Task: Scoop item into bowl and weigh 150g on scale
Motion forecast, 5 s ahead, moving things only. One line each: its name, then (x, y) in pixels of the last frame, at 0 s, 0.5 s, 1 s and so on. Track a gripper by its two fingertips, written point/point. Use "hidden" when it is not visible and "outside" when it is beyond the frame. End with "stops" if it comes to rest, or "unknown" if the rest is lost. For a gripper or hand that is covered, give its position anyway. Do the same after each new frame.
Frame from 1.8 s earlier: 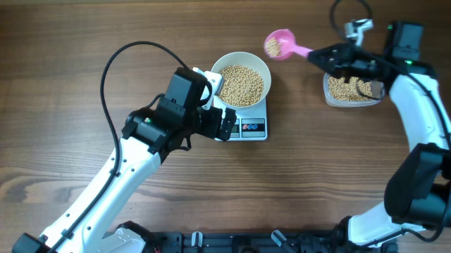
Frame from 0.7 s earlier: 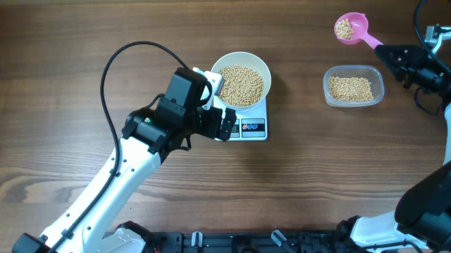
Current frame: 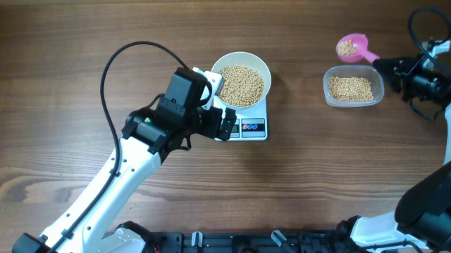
pink plastic scoop: (355, 49) (365, 67) (368, 68) (371, 68) (374, 62) (342, 41) (319, 15) (293, 25) (264, 46) (248, 60) (246, 70)
robot's right gripper: (374, 63)/(374, 63) (382, 80)/(382, 80) (391, 82)/(391, 82) (382, 75)/(382, 75) (381, 71)/(381, 71) (354, 52)/(355, 52) (337, 22)/(337, 22) (318, 22)/(318, 21) (257, 61)/(258, 61) (265, 63)/(265, 63) (263, 72)/(264, 72)

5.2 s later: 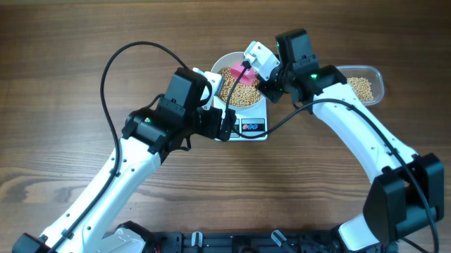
pink plastic scoop: (245, 74) (244, 74) (237, 82) (241, 79) (245, 76) (252, 68) (269, 41) (264, 56) (259, 71) (257, 79) (256, 83)
robot's right gripper: (259, 76)/(259, 76) (257, 84)/(257, 83) (251, 94)/(251, 94) (243, 98)/(243, 98) (254, 87)/(254, 87) (265, 70)/(265, 70) (292, 48)/(292, 48) (280, 62)/(280, 63) (271, 76)/(272, 76) (271, 78)/(271, 78) (270, 83)/(270, 83)

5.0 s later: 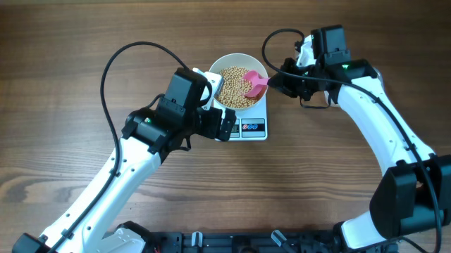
pink plastic scoop: (256, 83) (258, 82) (258, 82) (259, 81) (258, 80) (256, 78) (271, 63) (296, 41) (321, 19) (337, 9) (343, 10)
robot's right gripper: (270, 83)/(270, 83) (273, 82)/(274, 82) (274, 82)/(274, 82) (275, 80)/(275, 80) (276, 80)/(276, 80) (275, 79)/(275, 80) (267, 70)/(267, 70) (310, 31)/(310, 31) (354, 17)/(354, 17) (364, 19)/(364, 19) (367, 18)/(367, 18)

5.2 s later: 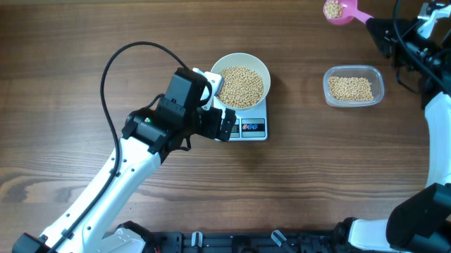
pink plastic scoop: (345, 11) (369, 48) (364, 72) (362, 82) (327, 66) (292, 49) (257, 33) (245, 55) (247, 66) (247, 74) (247, 62)
robot's right gripper: (369, 22)/(369, 22) (391, 57)/(391, 57) (380, 76)/(380, 76) (369, 81)/(369, 81) (374, 78)/(374, 78) (366, 37)/(366, 37) (281, 37)/(281, 37) (266, 56)/(266, 56) (266, 71)/(266, 71) (266, 70)/(266, 70) (260, 64)/(260, 63)

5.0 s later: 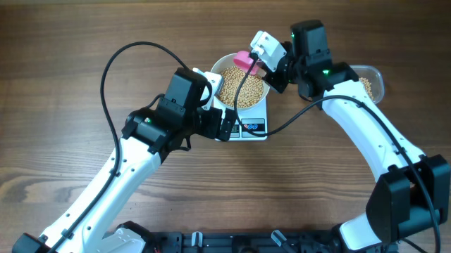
pink plastic scoop: (247, 62) (253, 70) (248, 70) (242, 75) (235, 82) (233, 79) (240, 67) (262, 41) (304, 12) (327, 4) (354, 1)
robot's right gripper: (260, 64)/(260, 63) (265, 70)/(265, 70) (260, 70)/(260, 70) (254, 82)/(254, 81) (247, 88)/(247, 88) (249, 84)/(249, 84) (260, 69)/(261, 69) (286, 46)/(286, 46) (342, 20)/(342, 20) (361, 12)/(361, 12) (383, 3)/(382, 3)

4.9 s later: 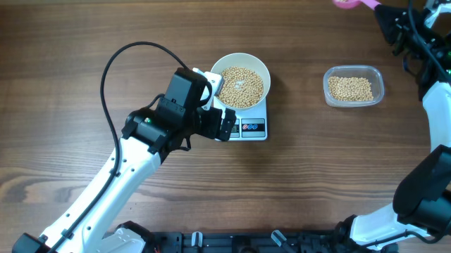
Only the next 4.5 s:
pink plastic scoop: (352, 1) (363, 4) (373, 17) (382, 47) (378, 60) (371, 69) (365, 76) (362, 64) (353, 32) hidden
robot's right gripper: (378, 7)/(378, 7) (387, 0)/(387, 1) (407, 42)/(407, 42) (409, 61)/(409, 61) (389, 68)/(389, 68) (379, 74)/(380, 74) (375, 75)/(375, 75) (370, 71)/(370, 70) (359, 18)/(359, 18) outside

